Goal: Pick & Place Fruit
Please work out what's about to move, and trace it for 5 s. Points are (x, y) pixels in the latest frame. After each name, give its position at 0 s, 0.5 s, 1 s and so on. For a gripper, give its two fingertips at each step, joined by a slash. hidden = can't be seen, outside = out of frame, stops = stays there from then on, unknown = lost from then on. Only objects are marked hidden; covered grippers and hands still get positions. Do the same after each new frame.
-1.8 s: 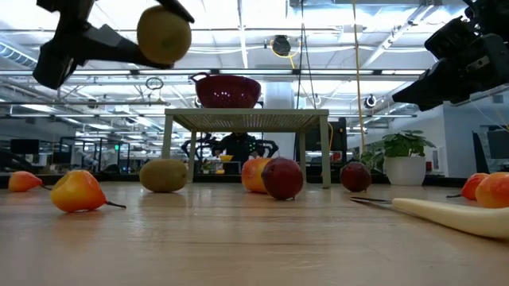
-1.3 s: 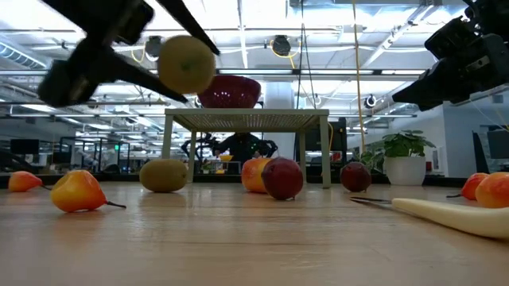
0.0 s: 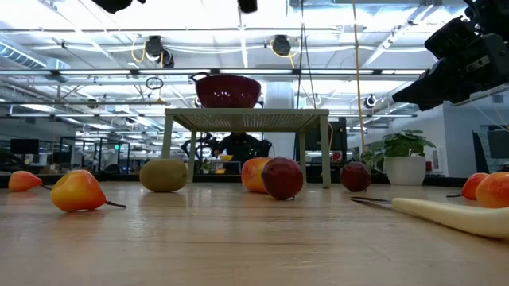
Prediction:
brown kiwi: hidden hidden hidden hidden hidden hidden hidden (281, 13) (228, 23) (185, 28) (180, 29)
robot's left gripper: outside outside outside outside outside outside outside (289, 32)/(305, 2) (222, 45)/(238, 28) (174, 51)/(189, 44) (175, 42)/(188, 40)

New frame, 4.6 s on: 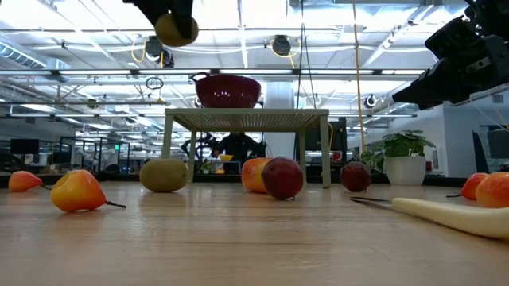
brown kiwi: (177, 29) (180, 31) (185, 34) (203, 35) (211, 35) (218, 45) (223, 55) (225, 59) hidden hidden hidden
robot's left gripper: (170, 47)/(184, 42) (175, 43)/(188, 41) (179, 48)/(190, 47) (201, 45)/(212, 42) (209, 46)/(220, 40) (214, 51)/(225, 44) (223, 70)/(234, 63) (223, 70)/(234, 63) (229, 82)/(240, 76) (229, 92)/(241, 87) (223, 94)/(234, 90)

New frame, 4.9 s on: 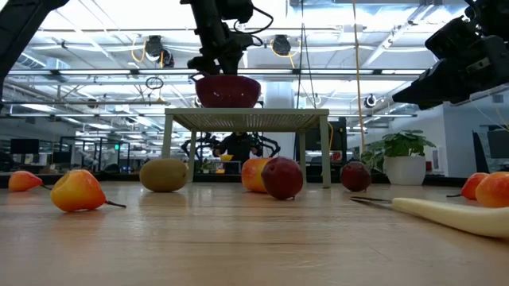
robot's left gripper: (223, 94)/(234, 90) (225, 94)/(236, 91) (227, 103)/(239, 100) (224, 104)/(236, 101) (222, 104)/(234, 102) (222, 104)/(234, 102) (221, 104)/(235, 102) (221, 100)/(235, 96) (219, 83)/(234, 78) (213, 45)/(227, 33) (211, 16)/outside

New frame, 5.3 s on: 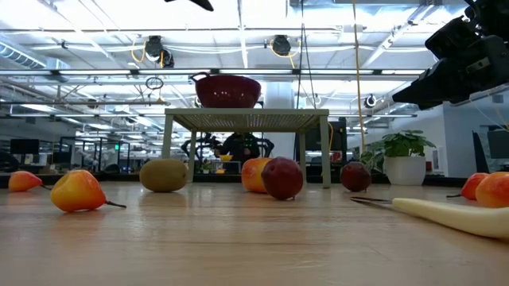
robot's left gripper: (213, 11)/outside (213, 2)/outside (207, 17)/outside (206, 50)/(212, 34) (182, 72)/(184, 68) (152, 94)/(155, 95) (132, 103)/(139, 106) (110, 104)/(119, 106) (107, 104)/(124, 106) (96, 100)/(123, 95) (90, 93)/(125, 81)

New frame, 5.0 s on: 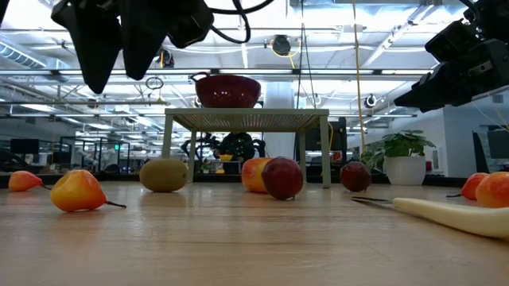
small yellow-red pear: (79, 191) (79, 191) (79, 191) (79, 191) (79, 191) (79, 191) (78, 191) (77, 191) (103, 146) (134, 89) (166, 32)
robot's left gripper: (90, 93)/(125, 81) (67, 147)/(106, 145) (64, 184)/(103, 182) (54, 191)/(92, 191) (59, 191)/(97, 192) (62, 191)/(95, 192) (70, 191)/(86, 191) (70, 191)/(84, 191) (69, 185)/(83, 186) (134, 90)/(148, 83) (171, 29)/(181, 20)

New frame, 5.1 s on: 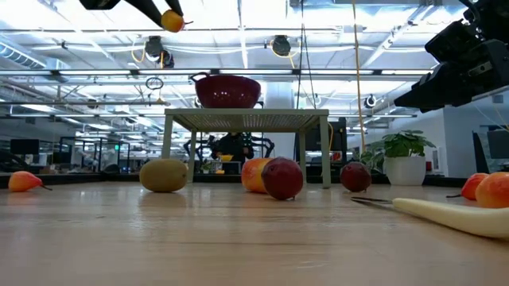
small yellow-red pear: (173, 21) hidden hidden hidden hidden hidden hidden hidden hidden (215, 45) (214, 59)
robot's left gripper: (172, 27)/(182, 18) (192, 10)/outside outside outside outside outside outside outside (228, 4)/outside (212, 49)/(219, 45) (215, 60)/(221, 56)

